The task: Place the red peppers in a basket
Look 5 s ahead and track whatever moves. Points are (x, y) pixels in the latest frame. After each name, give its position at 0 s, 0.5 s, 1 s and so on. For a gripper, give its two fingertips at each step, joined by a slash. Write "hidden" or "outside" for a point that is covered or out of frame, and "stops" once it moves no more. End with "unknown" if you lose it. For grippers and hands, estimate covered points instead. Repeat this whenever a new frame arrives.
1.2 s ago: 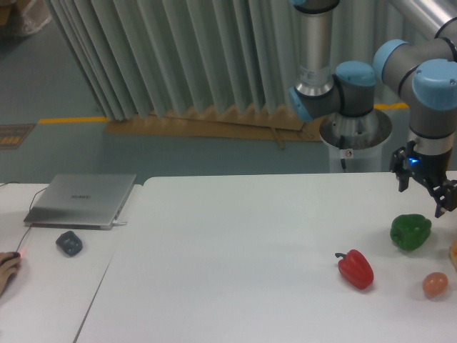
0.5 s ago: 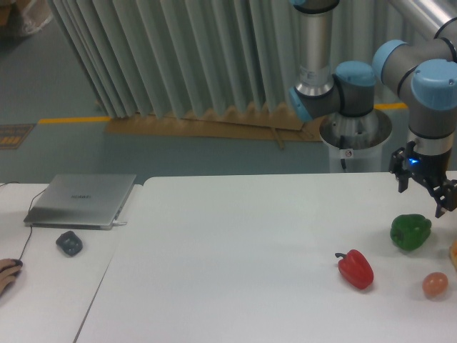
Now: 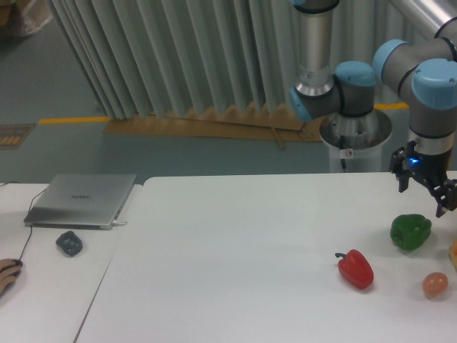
robot gripper: (401, 191)/(438, 217) (398, 196)/(439, 218) (395, 201)/(439, 219) (378, 224)/(424, 231) (350, 258)/(396, 250) (337, 259)/(379, 248) (337, 266)/(379, 255) (338, 271)/(380, 260) (339, 271)/(377, 262) (340, 269)/(373, 262) outside

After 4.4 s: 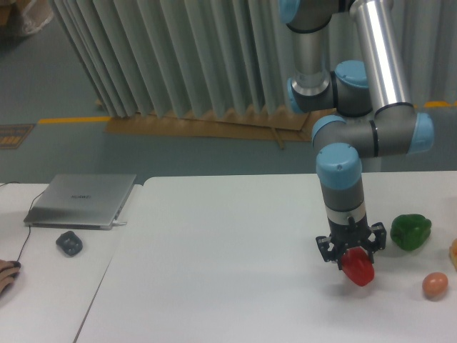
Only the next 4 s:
robot gripper: (340, 269)/(373, 262) outside outside outside outside outside outside (427, 194)/(449, 217) (399, 199)/(438, 221)

